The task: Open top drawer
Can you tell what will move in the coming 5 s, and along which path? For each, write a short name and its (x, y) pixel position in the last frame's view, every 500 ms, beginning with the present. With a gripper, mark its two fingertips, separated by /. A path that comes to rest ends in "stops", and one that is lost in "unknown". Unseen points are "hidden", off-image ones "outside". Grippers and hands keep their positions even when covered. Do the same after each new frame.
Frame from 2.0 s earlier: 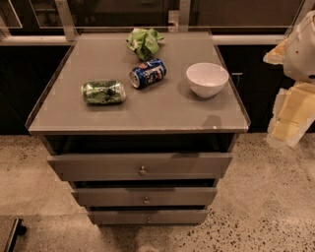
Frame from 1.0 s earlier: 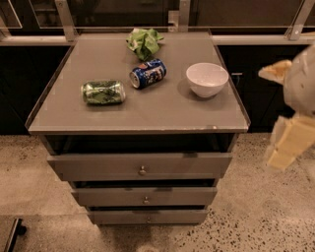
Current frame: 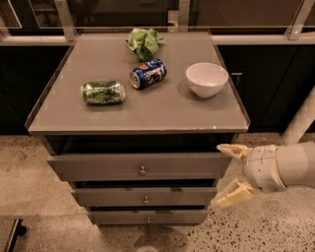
robot gripper: (217, 147)/(213, 204) (213, 165)/(211, 184) (208, 170)/(208, 175) (206, 165)/(206, 169) (207, 153)/(207, 156) (211, 153)/(211, 156) (211, 153)/(211, 157) (211, 153)/(211, 157) (211, 153)/(211, 157) (209, 146)/(209, 150) (208, 148)/(208, 151)

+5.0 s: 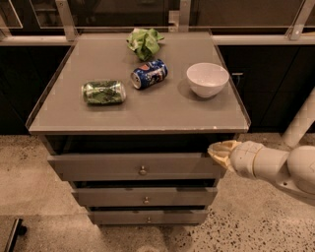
gray top drawer: (140, 161) (140, 161) (140, 161) (140, 161) (140, 162) (140, 163) (140, 165) (140, 168) (140, 170) (140, 170) (139, 173)
robot gripper: (208, 148)/(208, 151) (202, 140)/(201, 144) (199, 138)/(198, 141) (196, 142)/(196, 145) (195, 143)/(194, 146) (196, 144)/(195, 148) (196, 146)/(195, 150) (196, 151)/(195, 154) (194, 149)/(193, 153) (189, 148)/(188, 152) (185, 154)/(184, 157)

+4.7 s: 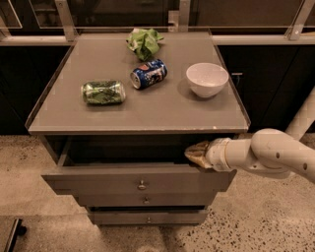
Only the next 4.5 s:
gray top drawer: (139, 170) (139, 174) (139, 177) (139, 180) (139, 183) (138, 186) (138, 190) stops
robot gripper: (186, 151)/(185, 154) (184, 155)/(184, 159) (185, 159)/(184, 163) (185, 165)/(184, 169) (184, 171)/(184, 175) (184, 177)/(183, 181) (184, 183)/(183, 187) (190, 183)/(189, 187) (198, 176)/(185, 198) (211, 165)/(178, 214)

